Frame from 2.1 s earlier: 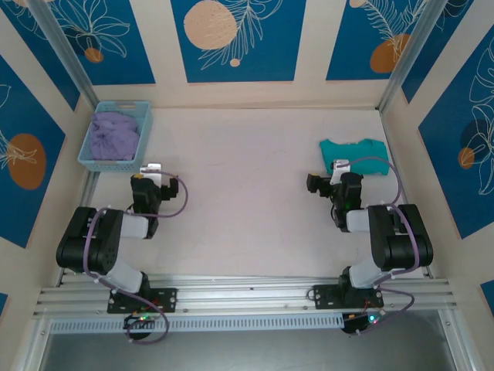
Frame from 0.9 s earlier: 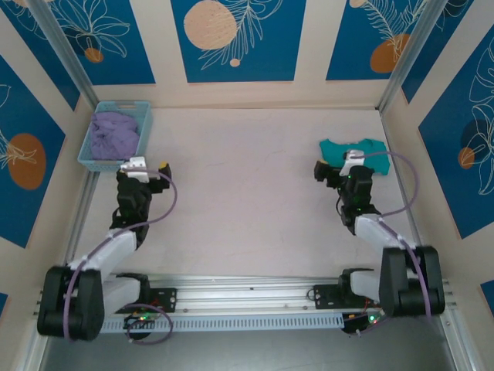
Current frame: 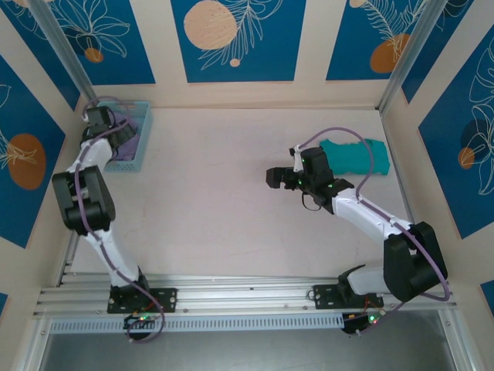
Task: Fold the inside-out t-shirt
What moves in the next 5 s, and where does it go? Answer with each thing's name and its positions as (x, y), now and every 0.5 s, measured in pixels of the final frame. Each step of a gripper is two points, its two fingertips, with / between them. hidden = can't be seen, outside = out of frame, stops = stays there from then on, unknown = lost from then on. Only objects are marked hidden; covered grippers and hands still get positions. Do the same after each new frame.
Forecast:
purple t-shirt: (114, 137) (114, 137) (159, 146) (205, 155) (237, 189) (237, 187) (246, 179) (253, 194) (252, 207) stops
robot's left gripper: (103, 145)/(125, 131) (120, 135)/(124, 133) (90, 52)/(94, 50) (208, 139)/(213, 139) (204, 175)/(223, 175) (205, 198)/(209, 197) (208, 157)/(208, 157) (203, 171)/(203, 171) (204, 187)/(204, 187) (195, 186)/(211, 187) (230, 202)/(239, 204)
robot's right gripper: (270, 174)/(294, 172) (269, 175)/(293, 174) (272, 171)/(296, 169) (292, 162)/(319, 159) (269, 196)/(289, 195) (247, 212)/(251, 212) (284, 148)/(284, 148) (284, 154)/(285, 154) (255, 192)/(266, 187) (259, 206)/(271, 200) (271, 220)/(285, 215)

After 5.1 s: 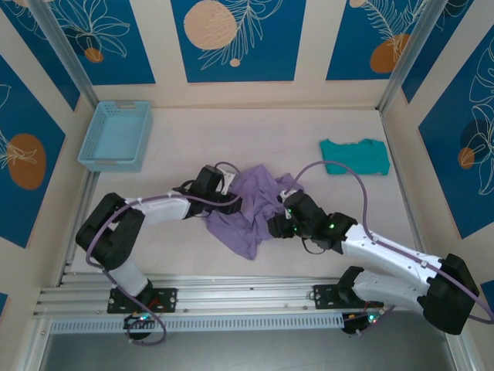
purple t-shirt: (251, 207) (259, 203) (267, 199) (275, 195) (272, 192) (264, 190) (260, 191) (257, 193) (255, 195) (255, 195) (255, 172)
robot's left gripper: (233, 201)/(241, 204) (241, 180)/(241, 180) (218, 127)/(218, 127) (216, 156)/(216, 156) (200, 151)/(200, 151) (192, 150)/(193, 150) (192, 153)/(192, 153) (197, 159)/(197, 159) (197, 155)/(210, 154) (203, 180)/(214, 182) (203, 173)/(203, 173)
robot's right gripper: (272, 222)/(285, 218) (287, 184)/(288, 184) (300, 112)/(307, 111) (282, 191)/(298, 186) (293, 207)/(310, 203) (293, 212)/(307, 207) (293, 207)/(297, 205) (293, 197)/(294, 197) (295, 178)/(296, 178) (294, 177)/(294, 177) (296, 170)/(296, 170)

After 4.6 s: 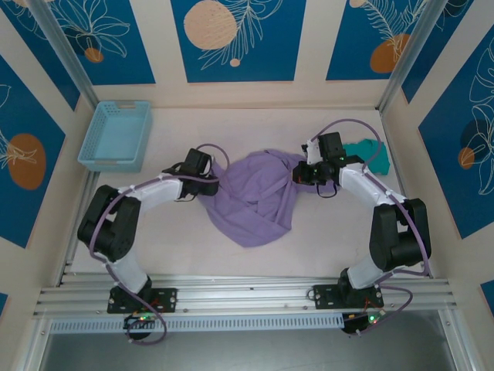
purple t-shirt: (255, 195) (255, 166) (230, 161) (232, 143) (237, 113) (231, 152) (228, 164) (228, 165) (229, 165) (230, 165) (234, 170)
robot's left gripper: (204, 184)/(214, 185) (194, 155)/(194, 155) (126, 87)/(126, 87) (152, 70)/(152, 70) (112, 52)/(112, 52) (176, 212)/(187, 211) (249, 201)/(263, 212) (258, 194)/(268, 202) (253, 191)/(253, 192) (251, 164)/(251, 164) (251, 165)/(251, 165)
robot's right gripper: (294, 176)/(294, 177) (302, 154)/(302, 154) (364, 102)/(364, 102) (343, 78)/(343, 78) (363, 43)/(364, 43) (310, 179)/(311, 179) (305, 168)/(305, 168) (309, 166)/(309, 166) (316, 160)/(327, 163) (254, 207)/(263, 197) (242, 206)/(249, 199)

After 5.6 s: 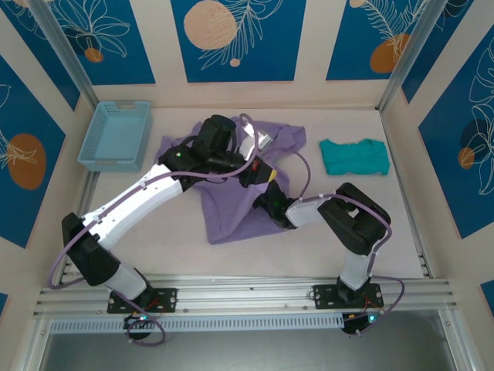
purple t-shirt: (239, 175) (236, 184) (237, 192) (240, 190) (240, 192) (246, 177) (246, 184) (242, 199) stops
robot's left gripper: (275, 174)/(275, 175) (291, 169)/(291, 169) (290, 142)/(290, 142) (222, 113)/(222, 113) (195, 124)/(195, 124) (198, 141)/(198, 141) (176, 185)/(187, 181) (231, 176)/(244, 179) (238, 173)/(239, 173) (194, 172)/(201, 171) (225, 181)/(238, 188)
robot's right gripper: (248, 186)/(256, 180) (241, 178)/(253, 171) (245, 186)/(261, 177) (255, 184)/(255, 184) (247, 169)/(247, 169) (255, 141)/(255, 141) (264, 148)/(264, 148) (264, 154)/(264, 154) (273, 151)/(273, 151) (277, 165)/(277, 165) (274, 171)/(275, 171)

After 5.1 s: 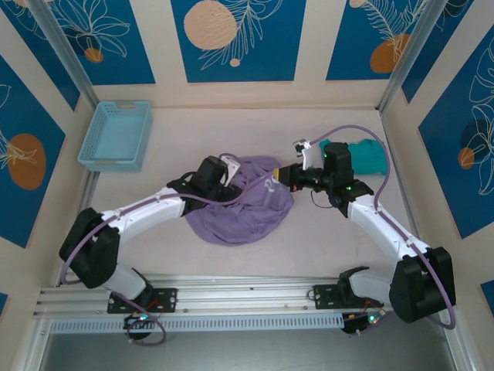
purple t-shirt: (240, 201) (238, 195) (232, 197) (231, 197) (231, 197) (232, 196) (235, 194) (237, 196) (237, 196) (238, 183) (238, 186)
robot's left gripper: (224, 183)/(237, 190) (222, 171)/(222, 171) (208, 138)/(208, 138) (209, 142)/(209, 142) (211, 146)/(211, 146) (214, 142)/(214, 142) (219, 144)/(221, 144) (226, 174)/(235, 180) (240, 175)/(241, 176) (230, 125)/(230, 125) (194, 123)/(194, 123)
robot's right gripper: (274, 171)/(275, 171) (284, 156)/(284, 156) (274, 188)/(275, 187) (251, 197)/(258, 189) (226, 176)/(233, 169) (236, 148)/(236, 147) (247, 140)/(247, 140) (256, 141)/(256, 141) (257, 143)/(257, 143) (277, 105)/(277, 105) (266, 107)/(266, 107)

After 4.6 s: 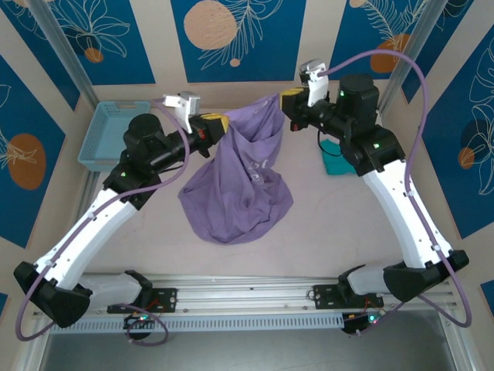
purple t-shirt: (239, 179) (237, 187) (236, 195) (236, 197) (235, 197) (234, 198) (237, 192) (243, 181) (264, 141) (268, 162) (260, 169)
robot's left gripper: (226, 117)/(226, 117) (188, 131)/(188, 131) (177, 172)/(189, 173) (213, 176)/(225, 179) (222, 167)/(222, 167) (208, 163)/(208, 163) (208, 164)/(208, 164) (207, 143)/(207, 143) (189, 65)/(189, 65) (200, 194)/(200, 194) (197, 194)/(197, 194)
robot's right gripper: (281, 95)/(281, 95) (255, 115)/(255, 115) (217, 142)/(217, 142) (215, 141)/(215, 141) (218, 140)/(219, 140) (258, 163)/(269, 163) (256, 179)/(263, 179) (273, 138)/(273, 138) (294, 99)/(294, 99) (256, 217)/(265, 212) (248, 198)/(260, 192)

